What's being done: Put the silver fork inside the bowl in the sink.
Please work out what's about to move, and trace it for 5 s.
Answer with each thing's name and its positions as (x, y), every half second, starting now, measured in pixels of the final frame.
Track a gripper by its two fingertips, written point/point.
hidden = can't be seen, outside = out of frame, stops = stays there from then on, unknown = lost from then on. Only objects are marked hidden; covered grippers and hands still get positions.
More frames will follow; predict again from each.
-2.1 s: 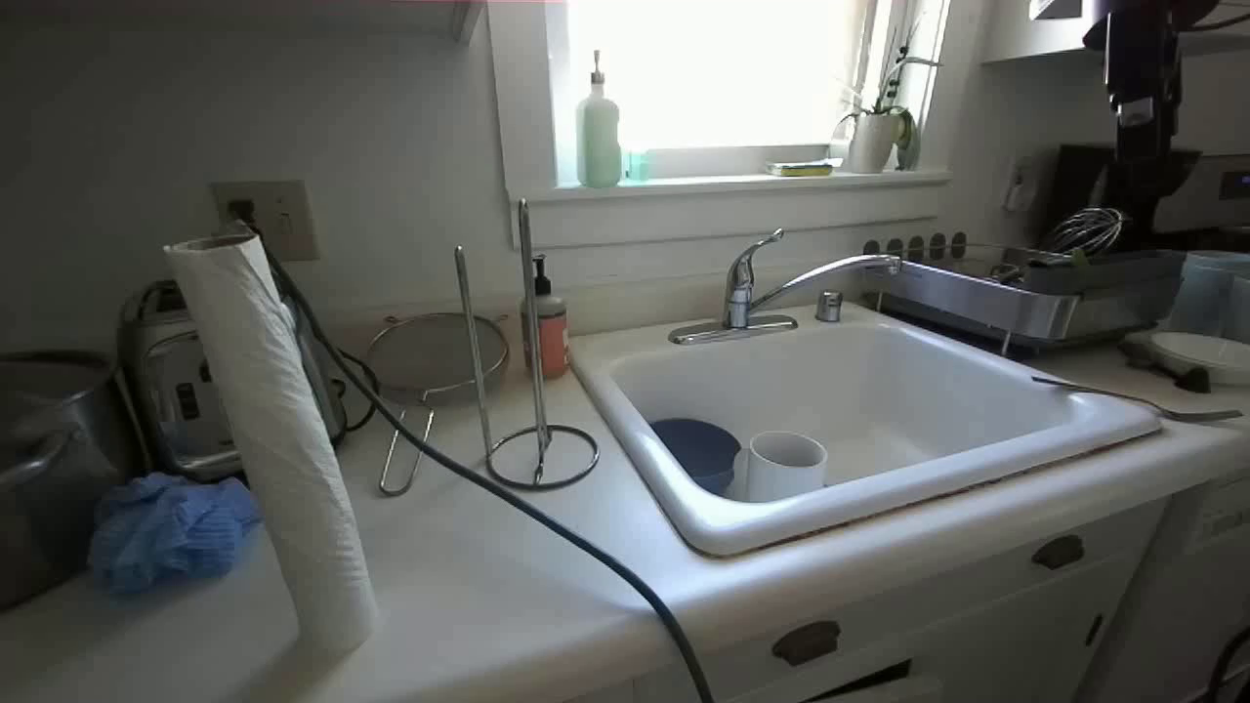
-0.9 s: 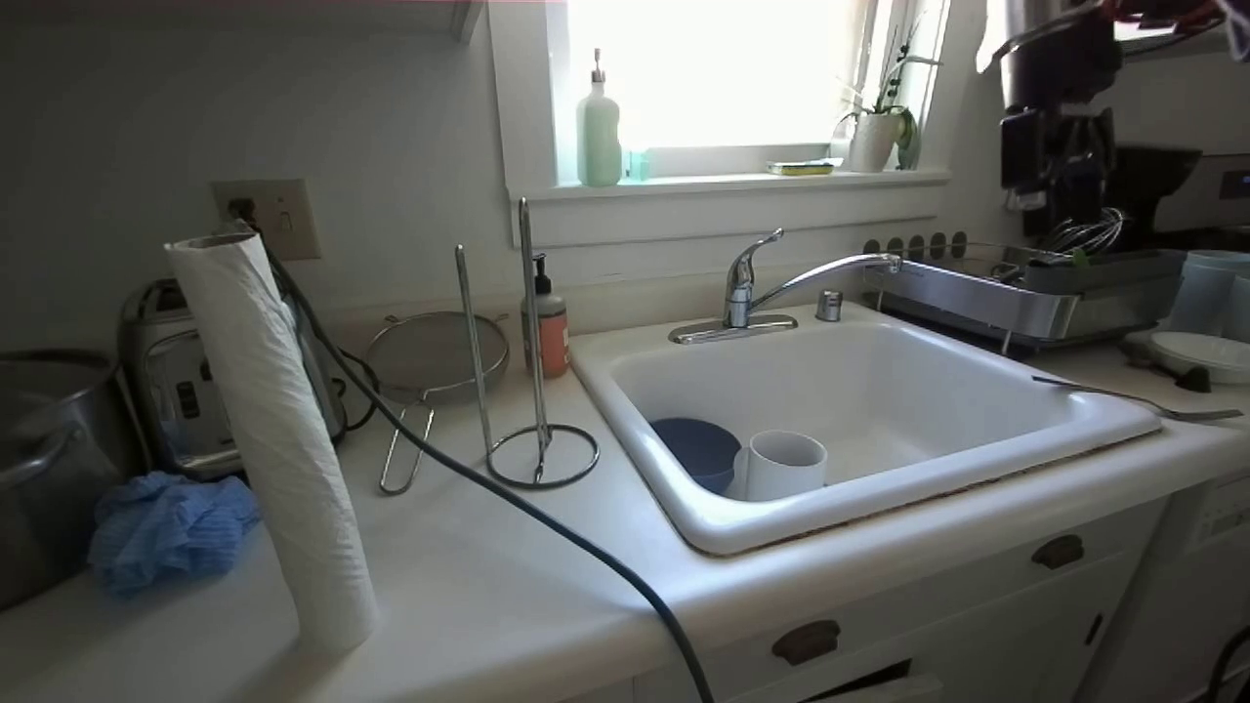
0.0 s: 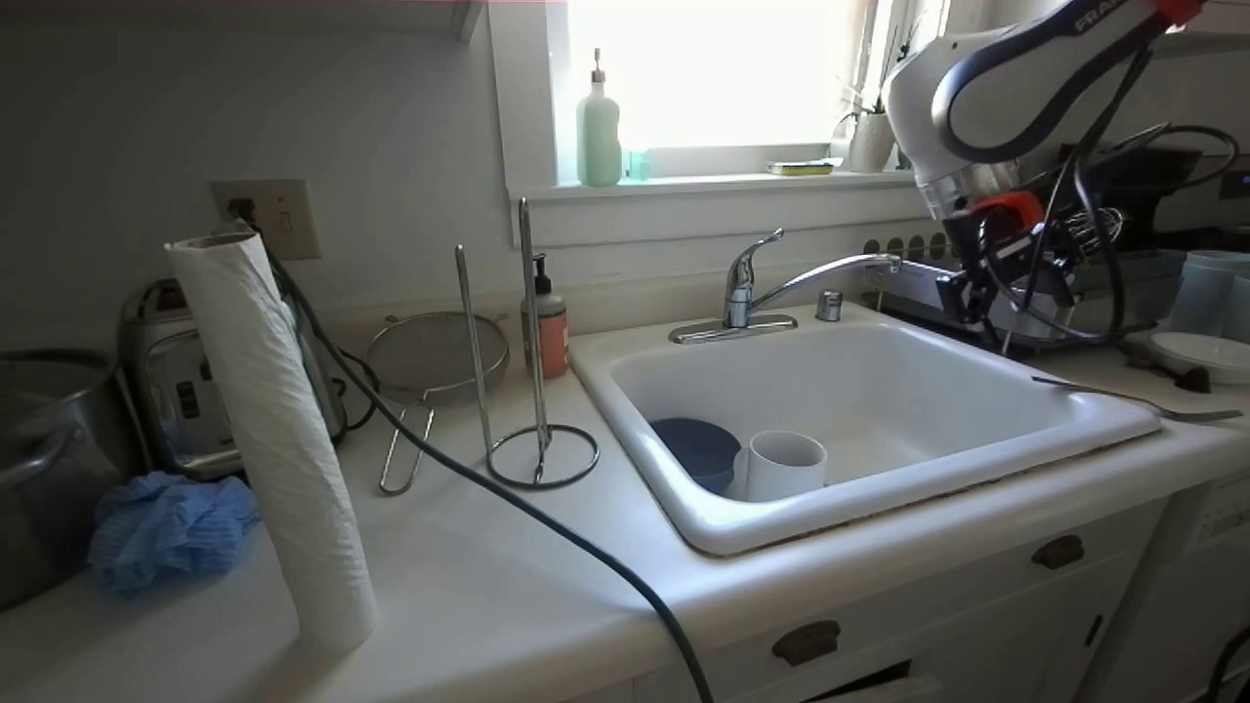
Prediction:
gripper: (1064, 307)/(996, 342) (1077, 346)/(1008, 382) (1080, 351)/(1011, 387) (1081, 359)/(1013, 395) (1072, 369)/(1019, 399) (1058, 373)/(1035, 386) (1065, 367)/(1045, 380) (1061, 374)/(1055, 377) (1064, 366)/(1059, 370) (1080, 341)/(1075, 345) (1088, 319)/(1082, 323)

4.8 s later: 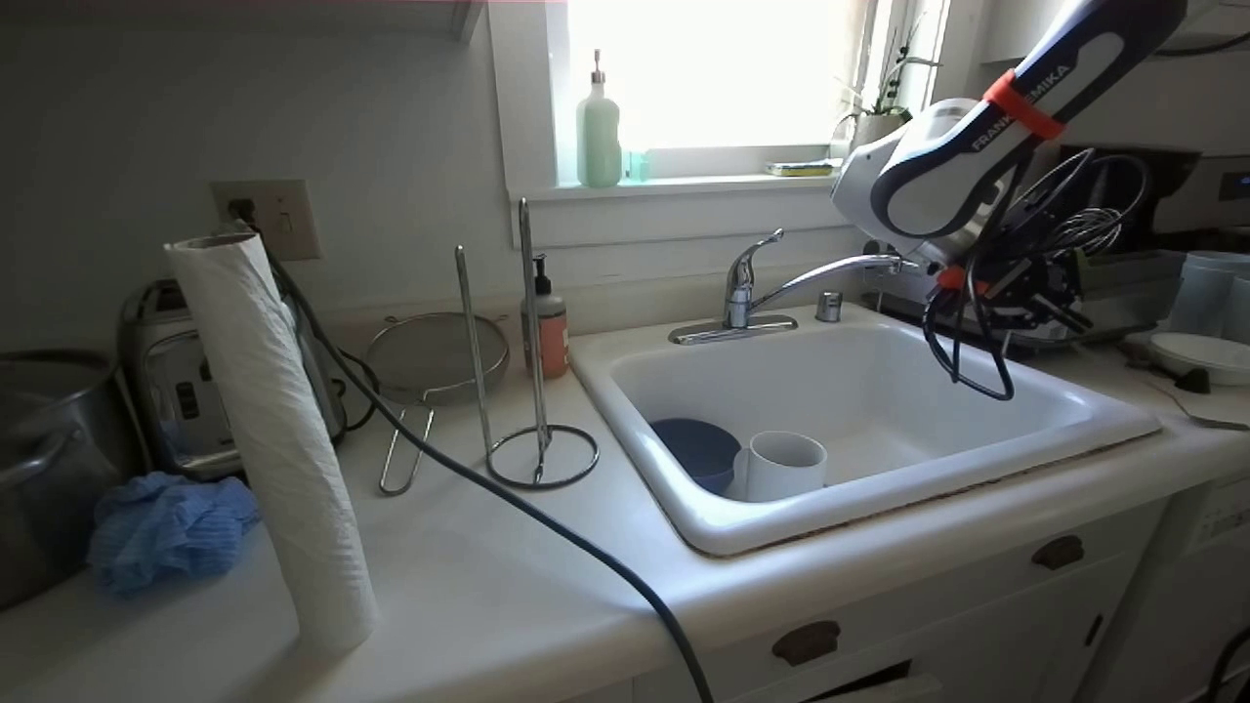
silver fork: (1164, 392) (1139, 400) stops
gripper: (1088, 324)/(1083, 328) (1088, 318)/(1082, 323) (1078, 322)/(1065, 332) (1065, 342)/(1022, 376) (1052, 362)/(1015, 395) (1057, 372)/(1031, 398) (1065, 364)/(1047, 385) stops

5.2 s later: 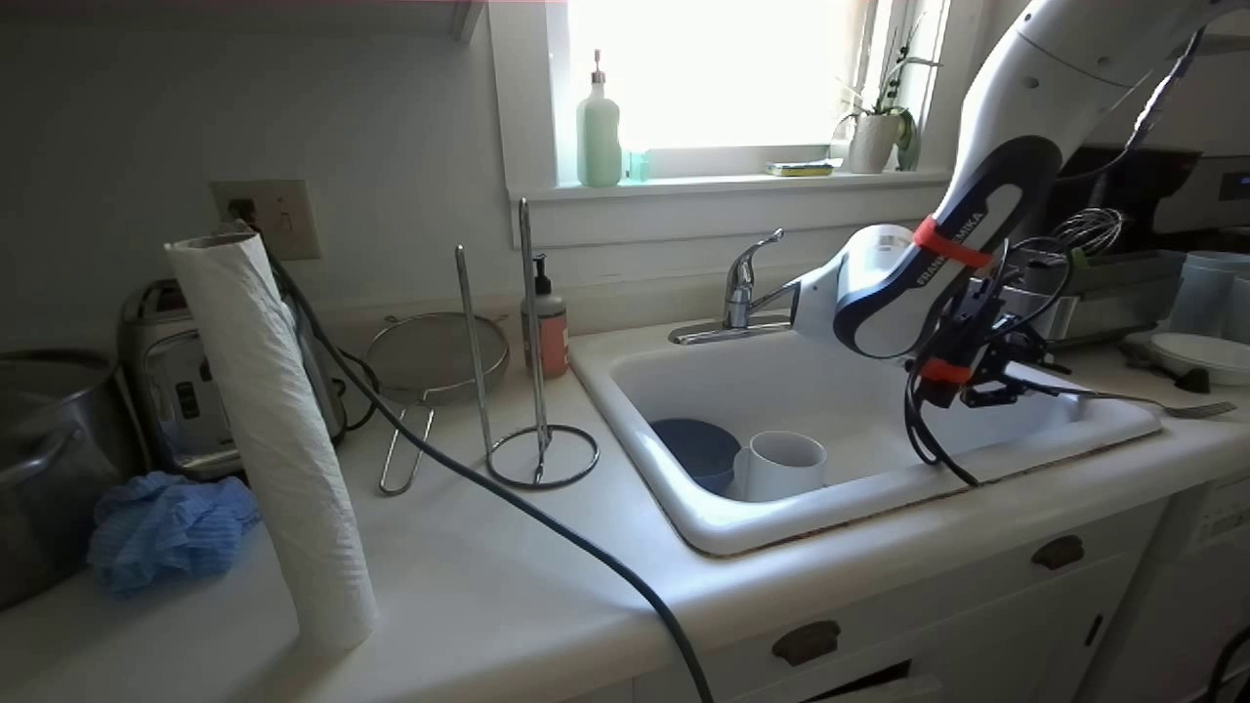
silver fork: (1139, 400) (1139, 400) (1143, 400) (1142, 380) (1141, 360) (1100, 332) hidden hidden hidden hidden hidden
gripper: (1065, 371)/(1054, 390) (1067, 375)/(1056, 396) (1069, 384)/(1067, 389) (1072, 376)/(1071, 378) (1074, 346)/(1072, 349) (1035, 294)/(1033, 297) (975, 278)/(973, 280) (955, 287)/(953, 290) (919, 270)/(916, 273) (753, 247)/(752, 250) (694, 314)/(692, 316)

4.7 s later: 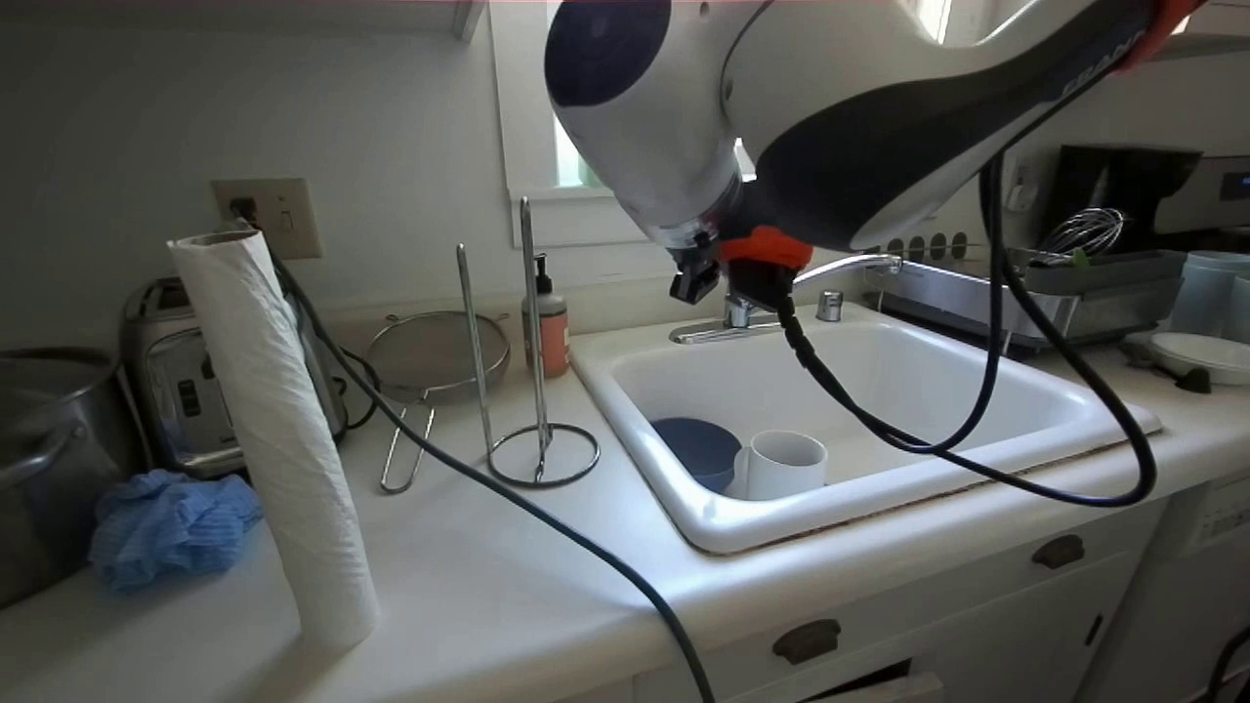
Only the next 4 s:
gripper: (721, 267)/(719, 270) (686, 335)/(685, 338) (660, 401)/(658, 403) (661, 399)/(660, 401) (660, 399)/(658, 401) (659, 402)/(657, 404) (686, 402)/(667, 421) (708, 371)/(668, 411) (730, 317)/(692, 355)

